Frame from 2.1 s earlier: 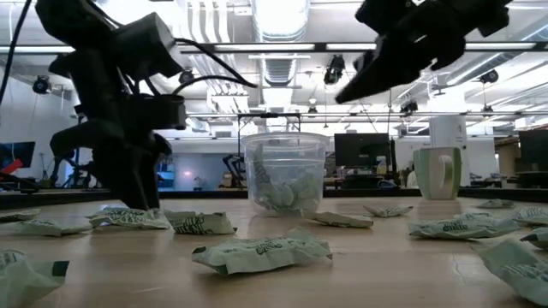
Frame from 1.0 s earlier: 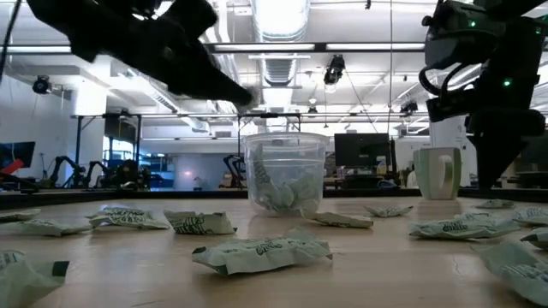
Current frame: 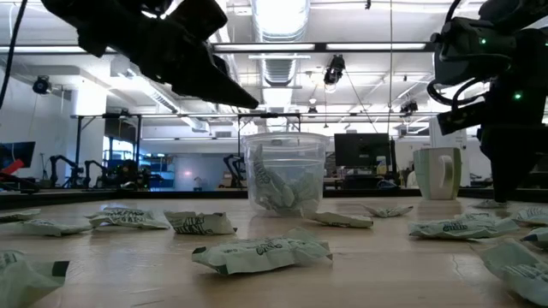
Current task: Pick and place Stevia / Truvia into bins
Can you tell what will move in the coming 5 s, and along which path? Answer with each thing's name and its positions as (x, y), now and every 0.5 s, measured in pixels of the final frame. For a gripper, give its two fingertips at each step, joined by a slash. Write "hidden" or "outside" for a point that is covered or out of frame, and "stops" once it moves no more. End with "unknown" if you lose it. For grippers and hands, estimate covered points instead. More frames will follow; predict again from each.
white sweetener packet: (491, 204) (481, 204) (459, 205) (460, 206) (464, 206) (427, 178) (376, 154) (346, 164) (315, 174) (297, 180) (297, 180)
robot's left gripper: (254, 105)/(249, 104) (217, 93)/(208, 85) (195, 114)/(185, 110) (192, 118)/(182, 114) (193, 118)/(183, 114) (192, 118)/(182, 114) (183, 130)/(173, 127) (122, 168)/(114, 165) (78, 178)/(75, 175) (23, 201)/(9, 205) (15, 215)/(5, 220)
robot's right gripper: (501, 201)/(500, 199) (499, 209)/(499, 209) (447, 185)/(447, 185) (451, 195)/(447, 193) (463, 205)/(460, 203) (443, 189)/(443, 189) (339, 88)/(339, 88) (293, 110)/(293, 110) (306, 107)/(303, 105) (319, 90)/(313, 89) (331, 103)/(326, 102)

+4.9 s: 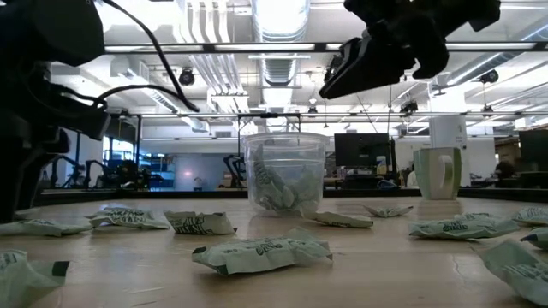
white sweetener packet: (19, 215) (34, 196) (157, 141) (259, 106) (271, 148) (279, 174) stops
white sweetener packet: hidden hidden hidden hidden hidden hidden hidden hidden (439, 115) (345, 73) (311, 123)
robot's left gripper: (17, 216)/(3, 223) (50, 196)/(49, 196) (240, 64)/(239, 64) (268, 111)/(268, 112) (284, 123)/(282, 126) (289, 114)/(284, 120) (288, 102)/(284, 108) (257, 83)/(252, 81) (158, 149)/(145, 145) (139, 177)/(122, 175) (131, 181)/(114, 179)
robot's right gripper: (327, 97)/(322, 97) (362, 124)/(357, 124) (441, 155)/(439, 156) (513, 176)/(514, 177) outside outside outside outside (414, 100)/(414, 100) (330, 56)/(330, 56) (302, 122)/(302, 121)

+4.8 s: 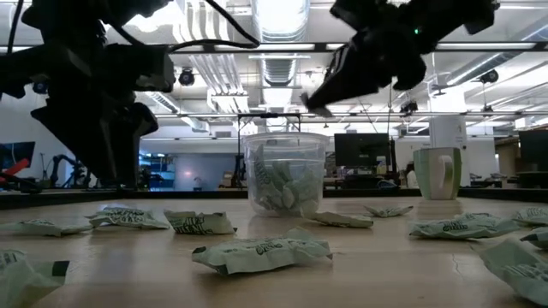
white sweetener packet: (315, 106) (305, 148) (300, 174) stops
white sweetener packet: (120, 214) (120, 214) (118, 212) (115, 208) (148, 163) (235, 97) (274, 169) stops
white sweetener packet: (388, 211) (388, 211) (388, 211) (388, 211) (388, 211) (388, 211) (388, 211) (387, 211) (382, 193) (347, 133) (304, 105)
robot's left gripper: (131, 182)/(113, 180) (133, 190)/(116, 190) (133, 207)/(109, 206) (119, 222)/(111, 222) (148, 162)/(148, 162) (236, 89)/(236, 89) (260, 113)/(260, 117) (243, 98)/(242, 101) (218, 103)/(215, 104) (159, 155)/(152, 155) (164, 157)/(153, 151)
robot's right gripper: (310, 107)/(310, 107) (298, 118)/(296, 116) (350, 116)/(346, 116) (404, 140)/(400, 140) (432, 171)/(428, 172) (403, 184)/(394, 184) (401, 200)/(390, 200) (399, 222)/(385, 219) (391, 196)/(390, 196) (355, 137)/(355, 137) (300, 106)/(300, 106)

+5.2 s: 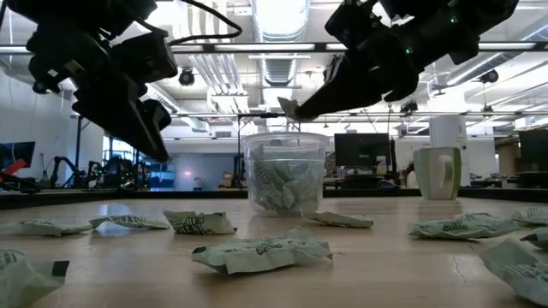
white sweetener packet: (294, 110) (293, 137) (291, 164) (291, 169) stops
white sweetener packet: (200, 223) (200, 223) (200, 223) (216, 188) (236, 144) (256, 99) (265, 123) (274, 148) (281, 167) stops
robot's left gripper: (164, 158)/(154, 153) (185, 163)/(163, 149) (201, 205)/(174, 198) (198, 231)/(170, 228) (180, 230)/(178, 230) (245, 111)/(245, 111) (264, 122)/(264, 122) (272, 114)/(270, 118) (228, 101)/(224, 100) (214, 101)/(208, 98) (213, 102)/(208, 99)
robot's right gripper: (297, 115)/(297, 115) (316, 113)/(311, 113) (361, 112)/(356, 114) (362, 114)/(358, 116) (362, 115)/(358, 116) (373, 127)/(370, 128) (376, 128)/(373, 130) (376, 148)/(368, 154) (379, 187)/(365, 195) (360, 206)/(351, 208) (365, 220)/(356, 220)

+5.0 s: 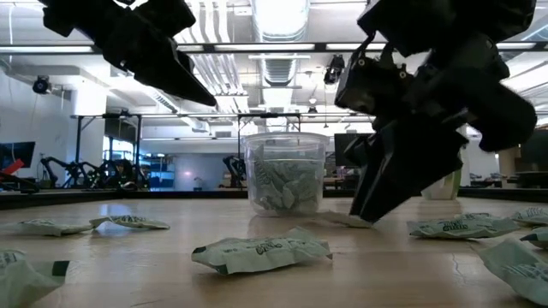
white sweetener packet: (344, 219) (333, 213) (393, 175) (360, 172) (326, 169) (293, 166) stops
white sweetener packet: (129, 222) (129, 222) (129, 222) (129, 222) (129, 222) (129, 222) (129, 222) (129, 222) (134, 222) (165, 218) (223, 210)
robot's left gripper: (213, 102)/(208, 99) (213, 102)/(208, 99) (203, 116)/(196, 115) (192, 123)/(179, 114) (178, 132)/(162, 122) (163, 150)/(145, 138) (155, 189)/(120, 180) (141, 216)/(106, 210) (133, 222)/(106, 217) (117, 224)/(115, 224) (215, 150)/(215, 150)
robot's right gripper: (365, 220)/(356, 220) (361, 230)/(358, 229) (410, 177)/(410, 177) (312, 94)/(312, 94) (295, 139)/(295, 139) (311, 122)/(308, 120) (342, 119)/(338, 118) (344, 121)/(341, 120) (345, 122)/(342, 121) (345, 122)/(342, 121) (348, 124)/(345, 124)

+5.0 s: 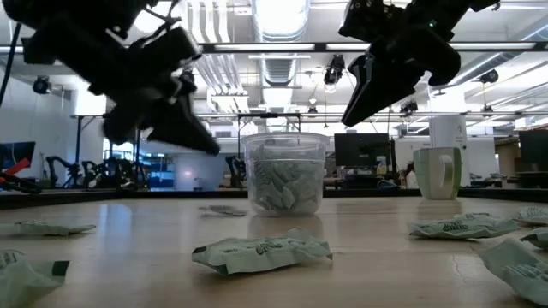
white sweetener packet: (223, 210) (223, 210) (224, 210) (224, 210) (241, 164) (261, 105) (272, 81) (269, 109) (266, 136) (267, 148) (269, 155)
robot's left gripper: (215, 150)/(215, 150) (216, 157)/(216, 157) (210, 182)/(201, 190) (216, 208)/(206, 217) (194, 214)/(193, 214) (229, 103)/(229, 103) (280, 113)/(280, 113) (282, 149)/(280, 152) (275, 123)/(271, 127) (231, 91)/(221, 90) (223, 90)/(215, 88)
robot's right gripper: (348, 124)/(345, 124) (354, 129)/(351, 128) (353, 128)/(350, 127) (354, 128)/(351, 127) (356, 130)/(353, 129) (365, 136)/(362, 135) (400, 150)/(397, 149) (401, 150)/(397, 149) (411, 152)/(408, 152) (461, 179)/(453, 180) (482, 204)/(473, 205)

